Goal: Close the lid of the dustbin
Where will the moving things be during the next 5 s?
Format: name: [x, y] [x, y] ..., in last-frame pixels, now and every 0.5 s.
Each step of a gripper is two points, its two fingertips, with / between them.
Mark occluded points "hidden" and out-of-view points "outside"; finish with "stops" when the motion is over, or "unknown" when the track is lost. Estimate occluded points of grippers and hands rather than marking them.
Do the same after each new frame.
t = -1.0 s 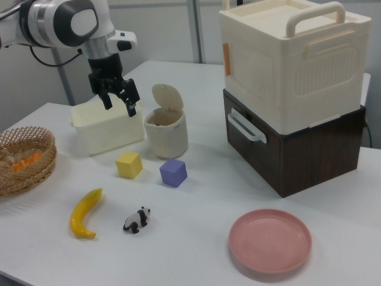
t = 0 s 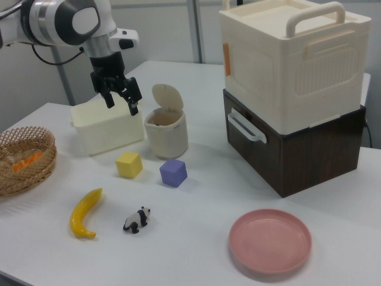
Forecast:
cream dustbin lid: [168, 97] [168, 97] [168, 97] [168, 97] [168, 97] [168, 97] [168, 97] [168, 97] [166, 100] [164, 103] [163, 107]
gripper: [135, 114]/[113, 107] [137, 114]/[115, 107] [137, 114]/[115, 108] [137, 114]/[116, 108] [140, 111]/[119, 105] [146, 110]/[131, 106] [154, 78]/[153, 78] [164, 52]/[164, 52] [163, 61]/[163, 61] [164, 90]/[164, 90] [158, 106]/[158, 106]

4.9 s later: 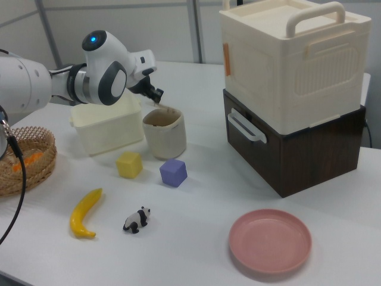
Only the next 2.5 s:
cream dustbin lid: [163, 106] [163, 113] [163, 118] stops
gripper: [159, 101]/[159, 101] [155, 121]/[154, 121] [153, 120]/[152, 120] [137, 110]/[134, 109] [126, 128]/[111, 125] [136, 125]/[111, 120]

